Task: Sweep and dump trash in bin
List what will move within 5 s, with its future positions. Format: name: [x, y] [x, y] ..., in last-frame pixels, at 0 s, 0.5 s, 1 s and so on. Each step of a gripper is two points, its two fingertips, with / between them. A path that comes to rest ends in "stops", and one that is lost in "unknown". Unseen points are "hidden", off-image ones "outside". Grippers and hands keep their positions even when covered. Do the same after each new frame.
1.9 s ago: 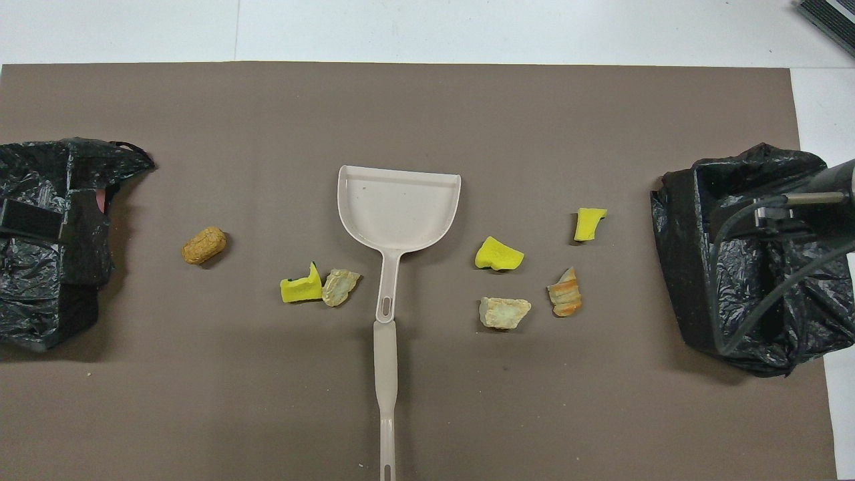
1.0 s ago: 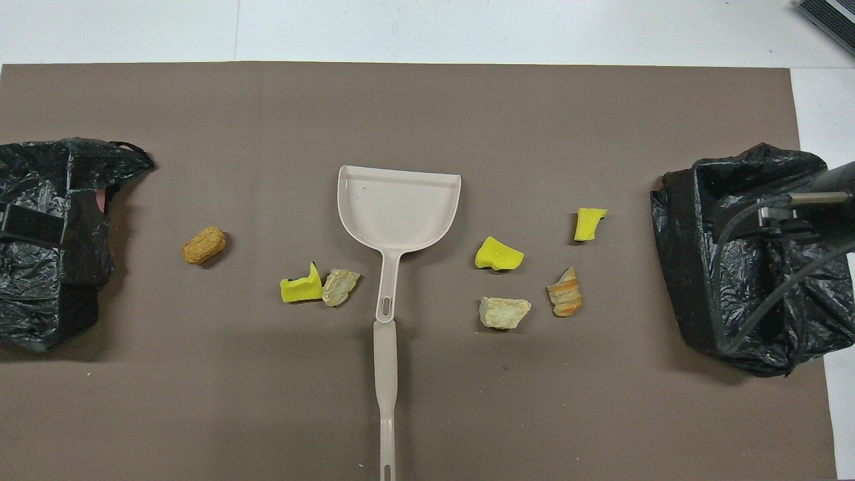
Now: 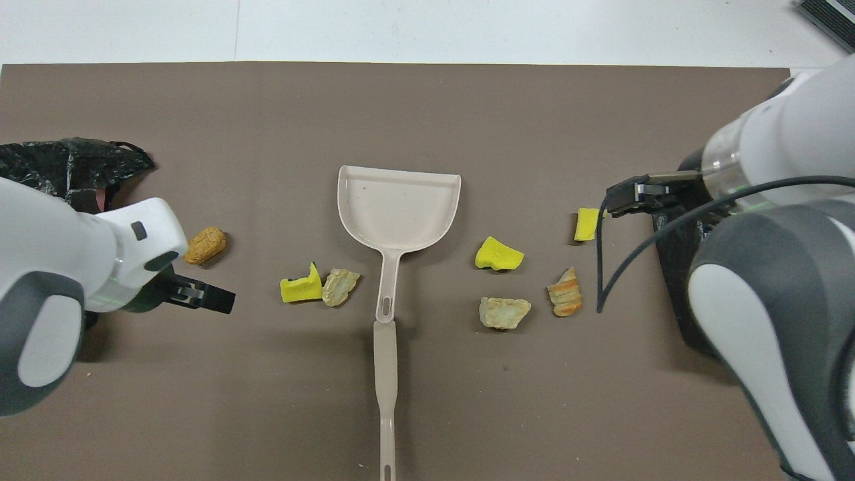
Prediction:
beige dustpan: [397, 224] [397, 224] [397, 224] [397, 224] [397, 224] [397, 224] [402, 219] [406, 186] [401, 188] [416, 228] [426, 266]
beige hand brush: [386, 397] [386, 397] [386, 397] hidden hidden hidden [317, 395] [243, 363] [178, 314] [143, 293] [166, 290]
robot's left gripper: [226, 302]/[171, 289] [311, 352]/[258, 340] [389, 400]/[337, 390] [413, 421]/[363, 414] [391, 421]/[374, 420] [378, 421]/[365, 420] [319, 431]/[304, 429] [250, 390]/[235, 391] [184, 335]/[168, 335] [139, 311]/[125, 310] [166, 311]/[152, 310]
robot's right gripper: [681, 211]/[612, 211] [541, 226]/[480, 222] [457, 257]/[403, 254] [419, 275]/[370, 274] [411, 274]/[368, 273] [405, 281]/[374, 280] [403, 275]/[387, 274] [427, 245]/[411, 249] [461, 223]/[450, 236] [483, 227]/[481, 244] [487, 244]/[490, 261]

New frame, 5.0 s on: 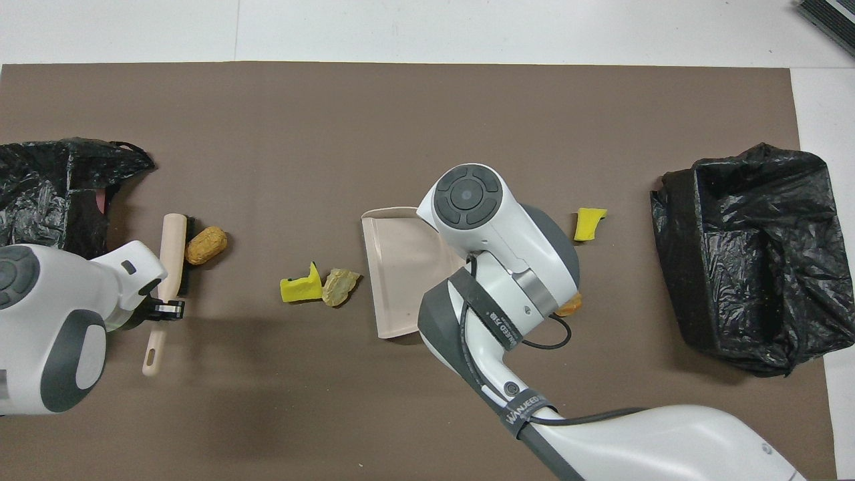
beige dustpan: [426, 267] [429, 271] [430, 271] [430, 271] [430, 270] [434, 258] [476, 219] [599, 205] [735, 232] [810, 261] [814, 265]
beige hand brush: [167, 290] [231, 302] [300, 317] [370, 314] [387, 308] [330, 299] [343, 335] [379, 388] [385, 396] stops
brown nugget: [206, 244] [252, 244] [316, 255] [391, 246] [415, 243] [416, 236] [458, 197] [577, 183] [706, 210] [782, 239] [772, 246]
yellow sponge scrap with pointed corner: [302, 286] [302, 286] [331, 293] [400, 281] [427, 274] [432, 264] [479, 228] [607, 225] [745, 261] [827, 291] [814, 296]
small croissant piece: [341, 286] [341, 286] [361, 286] [423, 277] [450, 272] [453, 260] [492, 222] [607, 210] [738, 240] [820, 267] [811, 271]
robot's left gripper: [169, 310]/[155, 310] [238, 319]/[224, 321] [310, 334]/[297, 336] [390, 329]/[378, 332] [400, 325]/[388, 328] [342, 313]/[328, 316] [358, 358]/[344, 361] [392, 411]/[379, 414] [403, 391]/[359, 403] [349, 319]/[299, 330] [289, 238]/[237, 245]
robot's right gripper: [487, 246]/[490, 262] [492, 254]/[494, 270] [491, 258]/[492, 275] [491, 259]/[491, 275] [490, 258]/[491, 274] [495, 251]/[495, 268] [552, 216]/[549, 234] [691, 200]/[690, 219] [830, 231]/[832, 250] outside outside

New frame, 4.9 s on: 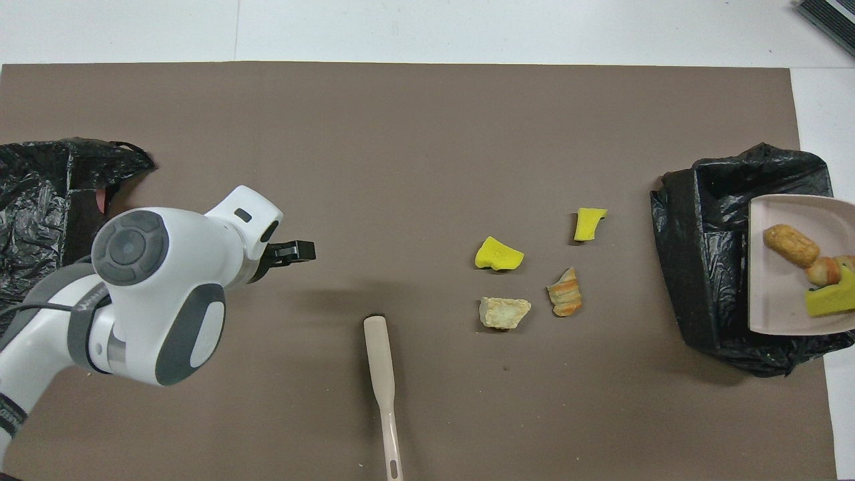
beige dustpan: [820, 265] [804, 267] [845, 271] [835, 264] [743, 225] [578, 185] [455, 171] [401, 171] [385, 181] stops
brown nugget: [791, 244] [725, 250] [720, 253] [720, 253] [720, 253] hidden [720, 253] stops
yellow sponge scrap with pointed corner: [834, 295] [765, 299] [761, 309] [763, 311] hidden [763, 311] stops
small croissant piece: [830, 271] [759, 272] [739, 278] [739, 278] hidden hidden [739, 278] stops
robot's left gripper: [302, 252]/[252, 261] [227, 209]/[171, 211] [129, 198]/[66, 201] [116, 203]/[50, 208] [108, 227]/[37, 227] [107, 234]/[35, 231] [108, 241]/[37, 239] [113, 244]/[42, 240] [118, 246]/[48, 242] [137, 233]/[69, 229] [233, 207]/[171, 202]
robot's right gripper: outside outside outside outside [772, 247]/[755, 264] [585, 233]/[566, 240] [444, 224]/[426, 224] [388, 234]/[372, 233] [388, 239]/[364, 238] [404, 244]/[351, 245] [409, 341]/[354, 351]

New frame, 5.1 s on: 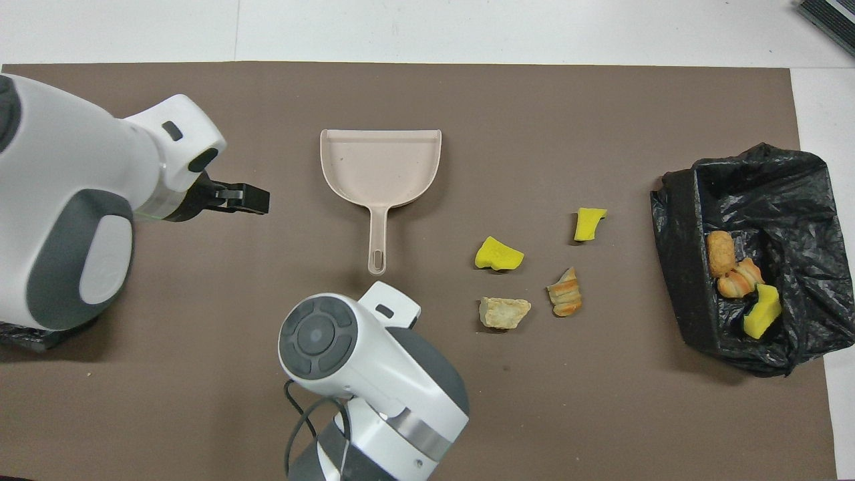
beige dustpan: [381, 184] [381, 184] [381, 184] [370, 178] [360, 172] [334, 164] [315, 174] [315, 203] [328, 226] [368, 270] [389, 286]
beige hand brush: hidden hidden [385, 394] [384, 395] [383, 395] [404, 390] [494, 363] [579, 336] [590, 333] [545, 341] [505, 331]
yellow sponge wedge: [498, 254] [498, 254] [498, 254] [498, 254] [498, 254] [498, 254] [498, 254] [498, 254] [498, 254] [497, 253] [477, 248]
pale croissant piece: [504, 313] [504, 313] [504, 313] [504, 313] [504, 313] [504, 313] [504, 313] [504, 313] [504, 313] [500, 313] [466, 318]
striped croissant piece: [565, 293] [565, 293] [565, 293] [565, 293] [565, 293] [565, 293] [565, 293] [565, 293] [562, 293] [534, 293] [491, 287]
robot's left gripper: [254, 205]/[193, 200] [360, 214]/[306, 212] [396, 229]/[347, 227] [383, 228]/[361, 227] [356, 219]/[339, 217] [290, 210]/[274, 203] [257, 217]/[245, 206] [248, 219]/[245, 203] [278, 239]/[278, 223] [308, 277]/[308, 260] [327, 295]/[326, 278]
robot's right gripper: [410, 361]/[354, 374] [410, 424]/[359, 439] [421, 442]/[371, 455] [412, 450]/[371, 459] [399, 453]/[385, 456] [432, 449]/[416, 449] [531, 416]/[514, 413] [582, 392]/[566, 387] [586, 393]/[571, 388] [543, 398]/[528, 395] [498, 390]/[484, 388]

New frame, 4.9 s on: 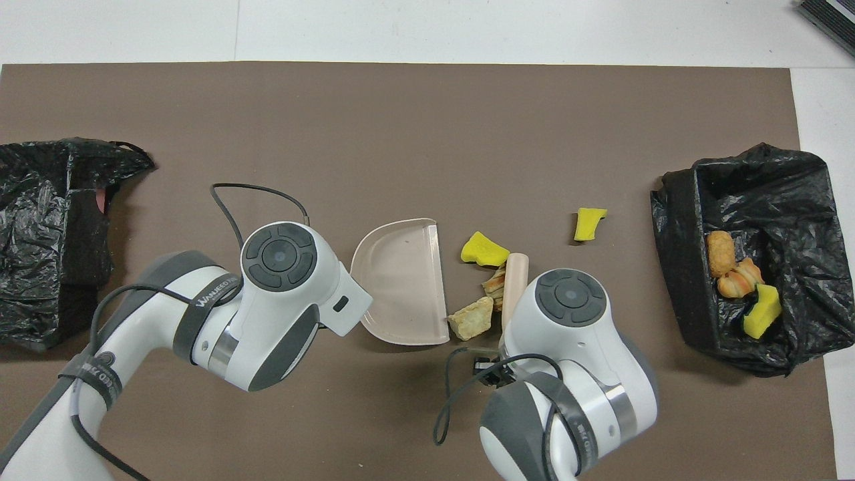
beige dustpan: [389, 286] [389, 286] [389, 285] [388, 282] [387, 278] [388, 276] [393, 278] [394, 279] [399, 288] [394, 282] [364, 263]
beige hand brush: [512, 333] [452, 321] [457, 312] [525, 269] [596, 236] [623, 247] [552, 279] [505, 295] [450, 308] [475, 318] [485, 332]
yellow sponge wedge: [484, 250] [430, 238] [427, 237] [425, 233] [423, 228] [421, 223] [418, 222] [416, 225] [395, 253] [387, 252] [359, 234]
small yellow and green sponge piece: [589, 223] [589, 223] [589, 223] hidden hidden [582, 226] [526, 252] [479, 270] [426, 285] [433, 287] [405, 269]
pale croissant piece: [470, 318] [435, 320] [428, 316] [418, 310] [412, 304] [413, 299] [417, 299] [414, 300] [388, 304] [379, 300] [350, 280]
striped croissant piece: [497, 289] [442, 278] [441, 277] [455, 281] [465, 285] [465, 284] [466, 283] [460, 285] [410, 297] [407, 292] [379, 273]
robot's left gripper: [326, 295]/[325, 278] [327, 294]/[326, 277] [327, 293]/[326, 277] [326, 293]/[324, 277] [326, 293]/[323, 277] [329, 296]/[325, 280] [333, 301]/[327, 285] [335, 305]/[330, 290] [341, 306]/[337, 290] [334, 299]/[331, 283] [300, 277]/[297, 261]
robot's right gripper: [506, 389]/[491, 387] [456, 380]/[440, 380] [440, 370]/[424, 370] [507, 324]/[492, 324] [615, 283]/[600, 283] [639, 303]/[624, 303] [567, 326]/[553, 329] [498, 354]/[485, 358] [472, 365]/[458, 369] [504, 380]/[488, 384] [507, 396]/[491, 399]

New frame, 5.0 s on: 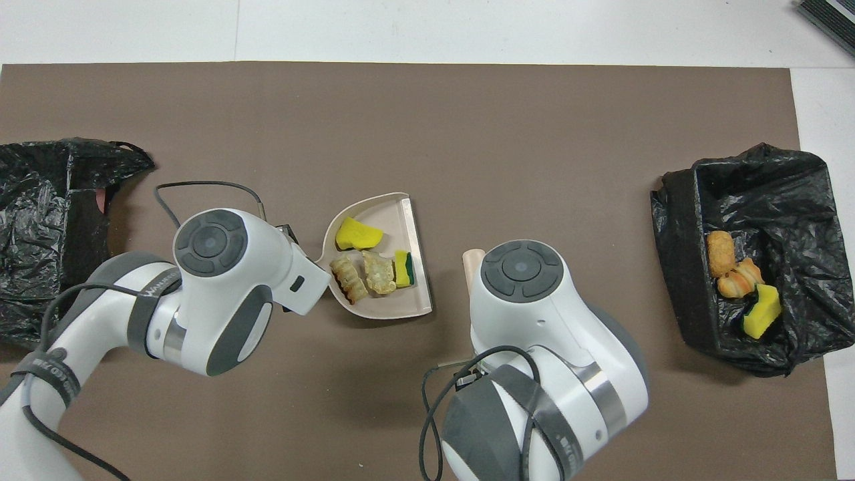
beige dustpan: [363, 262] [339, 245] [251, 195] [120, 208] [50, 228] [4, 243] hidden hidden hidden [5, 235] [23, 206]
beige hand brush: [485, 333] [470, 347] [399, 402] stops
yellow sponge wedge: [358, 234] [335, 217] [244, 169] [120, 179] [46, 199] [3, 216] hidden [8, 200] [9, 199] [9, 198] hidden
small yellow and green sponge piece: [403, 269] [381, 251] [289, 206] [157, 225] [82, 249] [28, 264] [20, 261] [32, 247] [39, 240] [39, 240] hidden
pale croissant piece: [349, 279] [325, 263] [229, 215] [98, 228] [29, 246] hidden hidden hidden hidden hidden hidden
striped croissant piece: [378, 273] [354, 257] [261, 210] [130, 226] [55, 247] [4, 265] hidden [9, 251] [8, 250] hidden hidden
robot's left gripper: [298, 275]/[295, 259] [233, 234]/[231, 218] [141, 211]/[139, 194] [28, 224]/[27, 205] outside outside outside outside outside outside outside
robot's right gripper: [506, 397]/[489, 399] [432, 446]/[416, 447] [401, 458]/[386, 459] [402, 457]/[381, 458] [413, 422]/[365, 421] [471, 332]/[419, 320] [534, 279]/[481, 261] [662, 249]/[597, 229] [782, 248]/[705, 225] [793, 241]/[711, 227] [778, 246]/[697, 234]

